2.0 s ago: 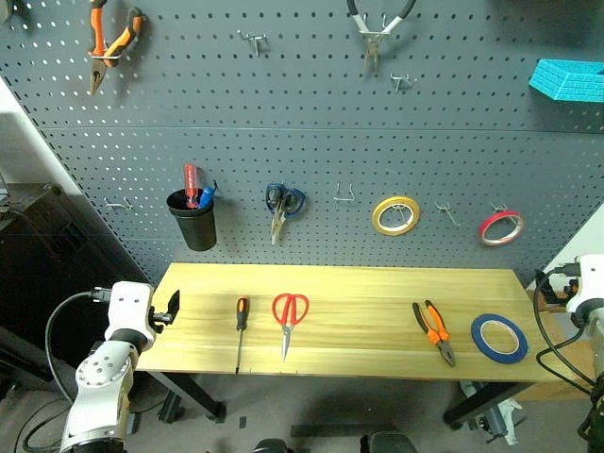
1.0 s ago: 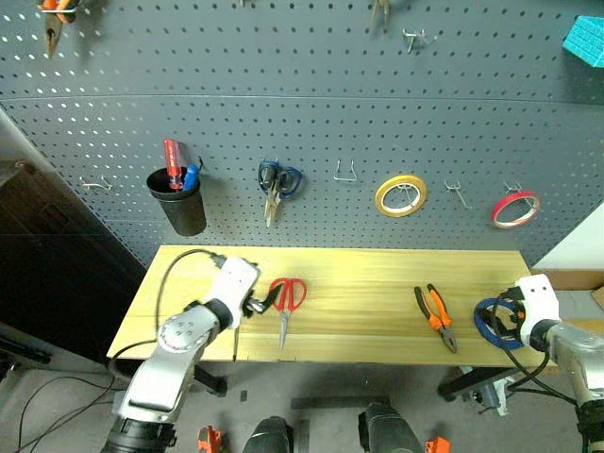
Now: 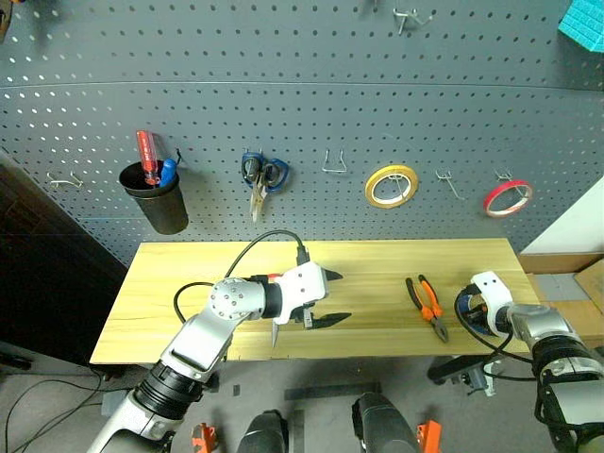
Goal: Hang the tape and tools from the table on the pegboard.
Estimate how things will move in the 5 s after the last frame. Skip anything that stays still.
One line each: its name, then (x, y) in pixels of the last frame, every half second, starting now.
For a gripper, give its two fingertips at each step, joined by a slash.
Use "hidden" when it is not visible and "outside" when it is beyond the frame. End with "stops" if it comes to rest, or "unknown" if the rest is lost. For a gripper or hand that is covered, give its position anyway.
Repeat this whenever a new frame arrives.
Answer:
blue tape roll: (485, 310) (502, 277) (461, 196) (426, 193) (430, 197) (423, 196) (416, 196) (402, 198) (419, 197) (436, 196) (462, 193)
orange and black pliers: (428, 308) (428, 306) (426, 304) (421, 302) (416, 302) (414, 302) (412, 301) (392, 298) (348, 203) (305, 108) (313, 115)
red-handled scissors: (277, 302) (277, 302) (276, 302) (271, 304) (268, 308) (267, 310) (263, 312) (256, 317) (263, 309) (271, 301) (283, 290)
black and orange screwdriver: (228, 311) (227, 312) (226, 313) (222, 317) (218, 321) (217, 323) (213, 327) (206, 334) (213, 322) (220, 310) (232, 295)
left gripper: (343, 277)/(352, 314) (346, 269)/(359, 305) (346, 242)/(362, 277) (338, 224)/(357, 255) (307, 232)/(321, 264) (311, 238)/(324, 271) (312, 246)/(326, 279) (277, 260)/(293, 289) (259, 236)/(282, 258) (240, 211)/(270, 227) (238, 203)/(270, 218)
right gripper: (482, 313)/(491, 310) (485, 294)/(493, 290) (436, 226)/(444, 220) (412, 235)/(437, 217) (411, 282)/(447, 273) (397, 303)/(430, 296) (400, 305)/(425, 300) (389, 302)/(400, 298) (346, 216)/(359, 212) (302, 130)/(317, 125) (310, 134)/(324, 128)

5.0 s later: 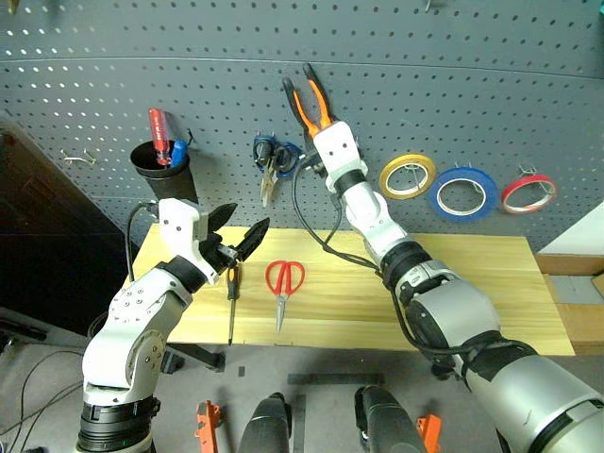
blue tape roll: (462, 193) (467, 191) (472, 191) (470, 190) (464, 188) (462, 187) (460, 187) (457, 186) (453, 185) (450, 184) (448, 183)
orange and black pliers: (313, 115) (316, 88) (348, 85) (351, 99) (345, 113) (345, 121) (345, 129) (343, 136) (340, 136) (336, 135) (331, 135)
black and orange screwdriver: (232, 295) (231, 295) (231, 294) (229, 295) (228, 296) (228, 296) (228, 296) (227, 296) (225, 298) (222, 300) (220, 301)
left gripper: (238, 203)/(270, 218) (235, 197)/(268, 210) (243, 191)/(276, 204) (243, 193)/(277, 207) (243, 192)/(276, 205) (239, 227)/(275, 241) (235, 262)/(274, 276) (239, 297)/(280, 310) (245, 298)/(277, 306) (251, 298)/(274, 302) (256, 300)/(272, 302)
right gripper: (310, 134)/(324, 128) (309, 117)/(324, 112) (342, 113)/(358, 108) (343, 125)/(360, 120) (337, 138)/(356, 132) (326, 185)/(348, 173) (315, 232)/(341, 213) (311, 280)/(338, 254) (309, 282)/(337, 256) (308, 283)/(336, 259) (307, 288)/(335, 263)

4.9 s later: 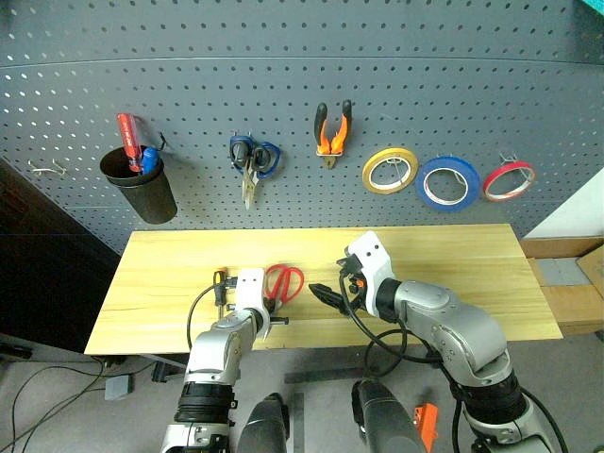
red-handled scissors: (278, 293) (279, 294) (280, 294) (280, 294) (273, 278) (259, 238) (250, 200) (248, 183) (247, 176) (243, 171) (245, 170)
left gripper: (257, 299)/(271, 301) (254, 304)/(276, 308) (262, 304)/(279, 308) (268, 302)/(277, 305) (262, 287)/(269, 290) (246, 250)/(256, 254) (237, 214)/(249, 218) (234, 203)/(248, 207) (190, 270)/(228, 272) (184, 287)/(224, 289) (201, 286)/(215, 287)
right gripper: (308, 285)/(336, 260) (306, 302)/(332, 273) (303, 311)/(328, 279) (300, 312)/(324, 280) (300, 301)/(325, 271) (305, 278)/(331, 249) (307, 259)/(335, 230) (305, 249)/(335, 221) (298, 279)/(326, 252) (281, 289)/(309, 258) (275, 297)/(301, 264)

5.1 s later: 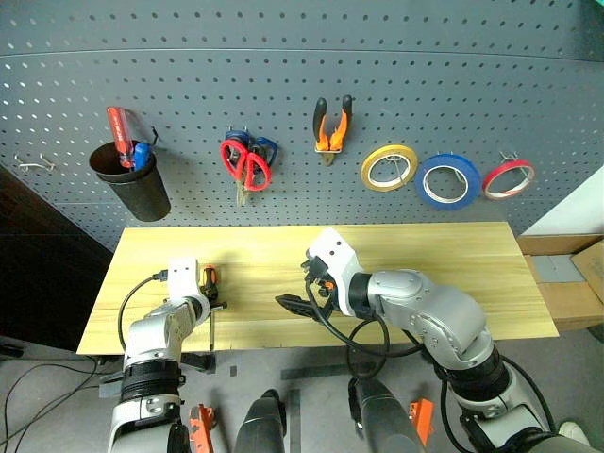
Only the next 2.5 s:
blue tape roll: (448, 182) (448, 182) (455, 189) (448, 193) (445, 198) (437, 206)
orange and black pliers: (330, 132) (333, 132) (344, 137) (340, 143) (339, 149) (333, 163)
red-handled scissors: (245, 170) (247, 169) (260, 170) (255, 176) (256, 181) (259, 193)
black and orange screwdriver: (211, 299) (177, 266) (133, 126) (83, 73) (126, 162) (141, 176)
left gripper: (205, 286)/(213, 286) (173, 256)/(182, 256) (127, 129)/(141, 129) (77, 68)/(93, 67) (88, 126)/(130, 112) (196, 189)/(237, 187)
right gripper: (275, 298)/(300, 265) (284, 284)/(310, 250) (263, 249)/(287, 205) (247, 213)/(278, 171) (251, 213)/(281, 173) (347, 220)/(383, 199)

